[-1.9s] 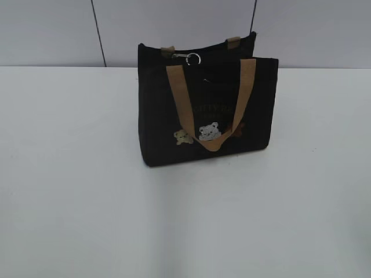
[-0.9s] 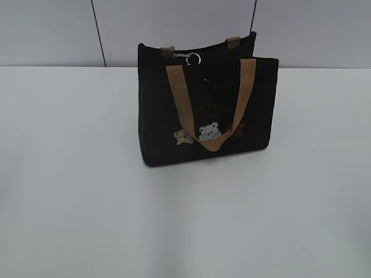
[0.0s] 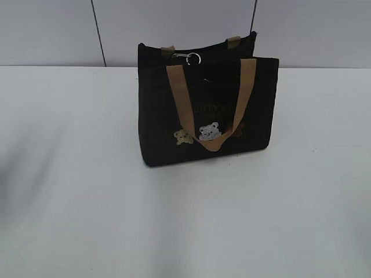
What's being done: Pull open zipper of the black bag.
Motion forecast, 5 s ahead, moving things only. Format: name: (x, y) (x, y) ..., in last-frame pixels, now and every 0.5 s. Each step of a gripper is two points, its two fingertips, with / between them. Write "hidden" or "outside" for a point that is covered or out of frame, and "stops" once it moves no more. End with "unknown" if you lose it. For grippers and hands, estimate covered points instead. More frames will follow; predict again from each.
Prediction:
robot's left gripper: outside (52, 76)/(68, 89) (100, 46)/(108, 61) (141, 55)/(146, 69) (156, 62)/(159, 71) (158, 68)/(158, 68) stops
robot's right gripper: outside outside outside outside outside outside outside outside outside (309, 43)/(329, 24) (222, 33)/(236, 13)

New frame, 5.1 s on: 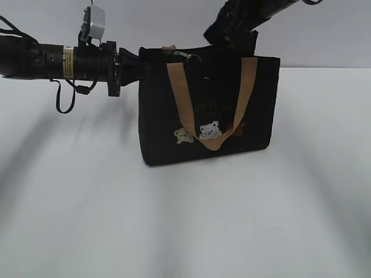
robot's right gripper: (209, 39)/(222, 19) (193, 47)/(205, 26) (192, 58)/(202, 37) (191, 69)/(200, 49) (194, 67)/(197, 58) (195, 63)/(197, 59) (197, 58)/(197, 58) (197, 59)/(197, 59) (195, 63)/(198, 58) (197, 59)/(197, 59) (198, 51)/(198, 51)

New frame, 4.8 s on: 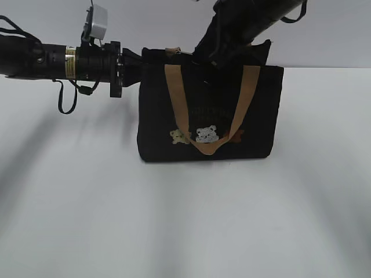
metal zipper pull with ring: (191, 56) (191, 56) (190, 56) (189, 57) (188, 57) (191, 56) (194, 56) (212, 55) (250, 52) (267, 53) (260, 57)
robot's left gripper: (161, 71)/(161, 71) (162, 69)/(162, 70) (161, 70)/(161, 70) (161, 70)/(161, 70) (161, 70)/(161, 70) (161, 70)/(161, 71) (161, 70)/(161, 71) (161, 70)/(161, 71) (161, 70)/(161, 70) (161, 70)/(161, 70) (157, 52)/(160, 60)
robot's right gripper: (198, 55)/(198, 55) (198, 53)/(198, 53) (192, 58)/(195, 55) (189, 47)/(193, 41) (178, 52)/(185, 45) (179, 60)/(185, 53) (182, 59)/(184, 57) (209, 53)/(211, 51) (253, 48)/(255, 46) (260, 46)/(262, 45) (255, 38)/(276, 27)

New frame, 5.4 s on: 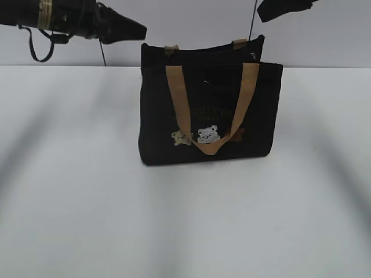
robot's left gripper: (139, 28)/(146, 33) outside outside outside outside (2, 16)/(22, 16) (18, 66)/(40, 64) outside outside outside outside
robot's right gripper: (263, 17)/(286, 6) (270, 20)/(293, 11) (283, 21)/(307, 15) (289, 21)/(314, 16) (291, 26)/(315, 20) (291, 26)/(315, 20) (312, 28)/(345, 28) outside outside outside outside

